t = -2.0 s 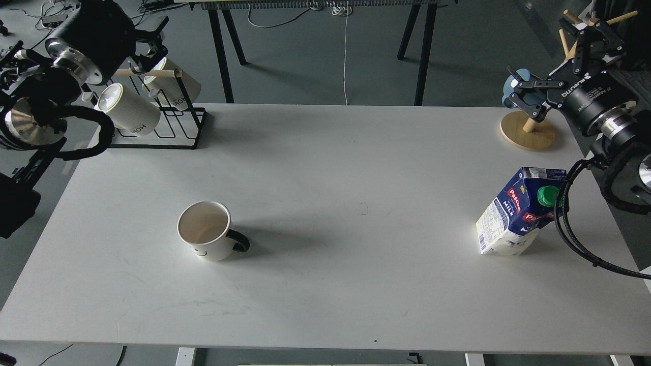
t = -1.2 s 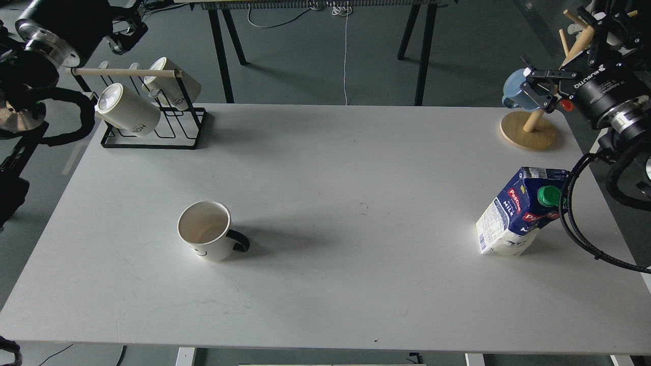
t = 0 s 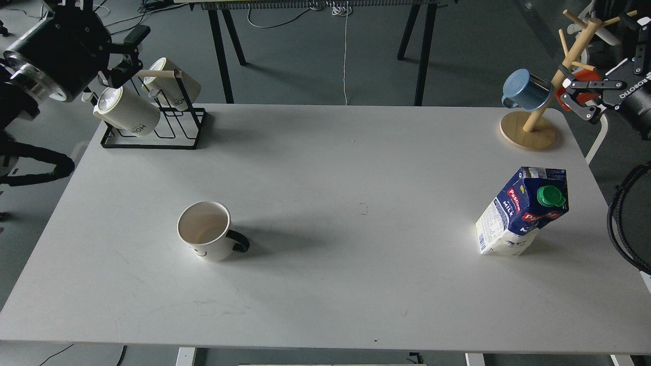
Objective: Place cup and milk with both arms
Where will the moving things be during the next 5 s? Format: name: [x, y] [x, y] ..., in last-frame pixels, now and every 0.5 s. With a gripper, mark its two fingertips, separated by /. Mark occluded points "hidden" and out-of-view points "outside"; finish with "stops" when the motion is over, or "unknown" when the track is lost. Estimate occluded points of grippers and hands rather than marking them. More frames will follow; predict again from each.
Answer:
white smiley mug with black handle: [211, 231] [211, 231] [211, 231] [211, 231] [211, 231] [201, 233] [200, 230] [218, 199] [266, 208] [311, 223] [341, 229]
robot's left gripper: outside/[150, 45] [134, 78]/[132, 122] [143, 171]/[106, 179] [187, 207]/[149, 197] [188, 224]/[152, 213] [178, 224]/[162, 219] [174, 222]/[174, 222] [190, 190]/[190, 190] [244, 190]/[244, 190] [298, 207]/[298, 207] [329, 211]/[329, 211]
robot's right gripper: [612, 26]/[558, 71] [611, 30]/[558, 74] [609, 32]/[556, 76] [591, 37]/[542, 81] [589, 38]/[541, 82] [586, 41]/[539, 85] [582, 43]/[535, 86] [584, 34]/[536, 78] outside/[539, 47] outside/[541, 37] outside/[530, 44]

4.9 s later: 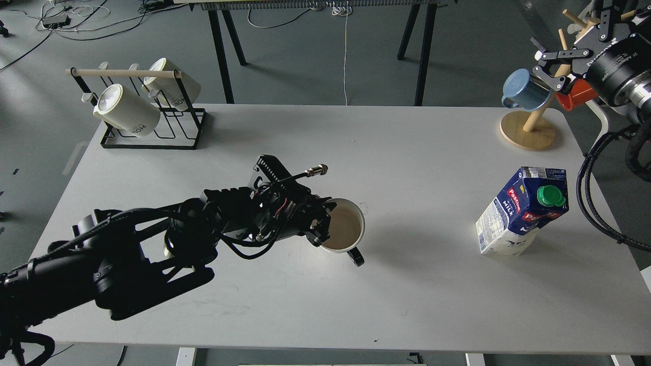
white smiley mug with black handle: [340, 229] [350, 233] [356, 233] stops
robot's left gripper: [325, 211]/[325, 211] [335, 217]/[335, 216] [348, 224]/[336, 210] [357, 197]/[325, 166] [307, 44]/[272, 58] outside/[237, 45] [238, 10]/[241, 56] [242, 15]/[245, 61] [246, 16]/[249, 62] [248, 17]/[251, 63] [251, 15]/[254, 61]
robot's right gripper: outside/[530, 44] outside/[530, 46] outside/[529, 46] outside/[528, 45] outside/[560, 25] outside/[639, 19] outside outside [623, 165]/[581, 206] outside outside

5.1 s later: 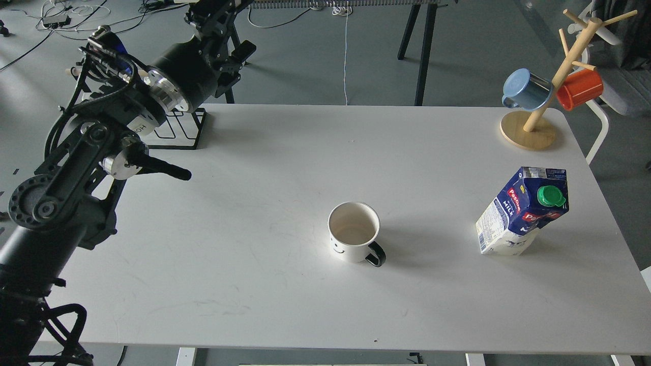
robot's left gripper: [251, 15]/[254, 61] [249, 9]/[251, 56] [249, 11]/[252, 57] [250, 10]/[253, 57] [248, 4]/[251, 51] [246, 2]/[250, 50] [247, 2]/[251, 50] [249, 1]/[253, 49] stops
robot's right gripper: outside outside outside outside outside outside outside outside outside outside/[458, 2] outside/[505, 8]

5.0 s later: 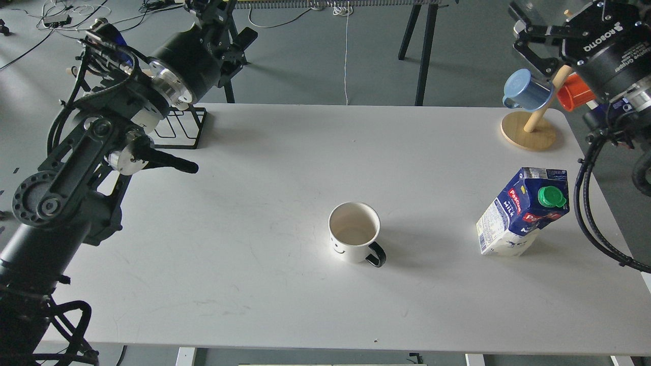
robot's left gripper: [252, 0]/[256, 49] [251, 2]/[255, 50] [251, 4]/[255, 52] [251, 5]/[255, 53] [253, 7]/[257, 54] [258, 11]/[261, 58] [259, 11]/[261, 58] [258, 11]/[260, 58] [257, 10]/[260, 57] [261, 11]/[263, 58] [270, 15]/[271, 62]
robot's right gripper: outside/[508, 11] [617, 67]/[558, 104] [596, 132]/[544, 164] [575, 153]/[527, 186] [573, 170]/[526, 202] [566, 158]/[517, 189] [555, 157]/[508, 189] [629, 131]/[571, 167] outside/[598, 202] [602, 211]/[557, 245] [554, 224]/[513, 253]

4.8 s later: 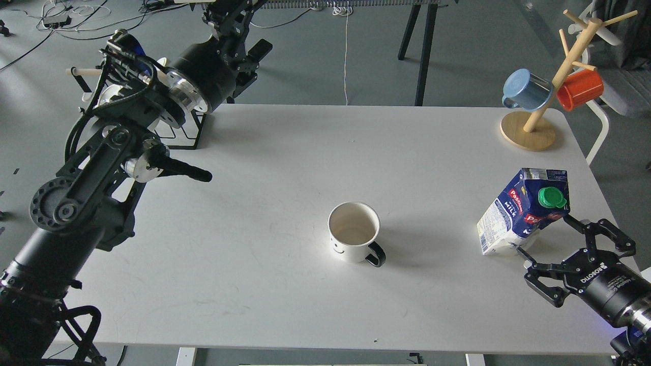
blue and white milk carton with green cap: [523, 211] [523, 211] [523, 211] [524, 211] [527, 211] [520, 209] [509, 207] [483, 198] [446, 183] [420, 185] [403, 199]
robot's left gripper: [268, 13]/[270, 60] [270, 16]/[272, 63] [270, 17]/[271, 63] [269, 18]/[271, 64] [273, 23]/[273, 68] stops
robot's right gripper: [559, 222]/[517, 253] [538, 229]/[497, 255] [540, 222]/[495, 242] [542, 218]/[496, 238] [547, 219]/[502, 238] [526, 215]/[485, 230] [509, 213]/[493, 219] [493, 206]/[477, 212] [442, 184]/[426, 191] [421, 186]/[405, 193] [406, 202]/[391, 209]

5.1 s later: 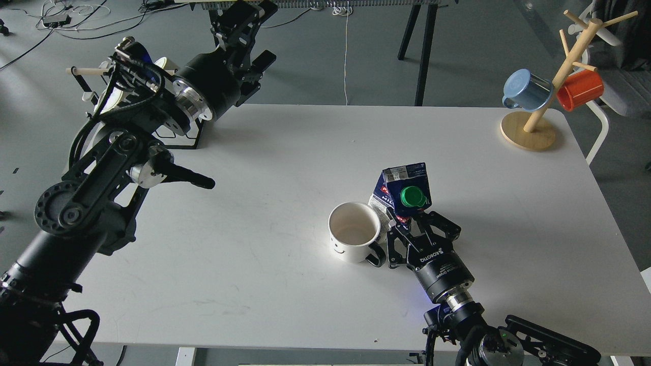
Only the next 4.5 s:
robot's left gripper: [273, 25]/[273, 70] [274, 25]/[274, 70] [272, 25]/[273, 70] [271, 22]/[271, 67] [264, 15]/[266, 61] outside/[246, 47] outside/[236, 45] [213, 39]/[235, 83] [198, 38]/[225, 81] [188, 43]/[210, 85]
robot's right gripper: [403, 205]/[387, 212] [414, 208]/[372, 227] [425, 212]/[384, 232] [473, 188]/[428, 215] [641, 68]/[572, 106] [585, 57]/[533, 94] [535, 64]/[493, 102] [543, 63]/[503, 103] [582, 53]/[529, 89] [575, 65]/[528, 101]

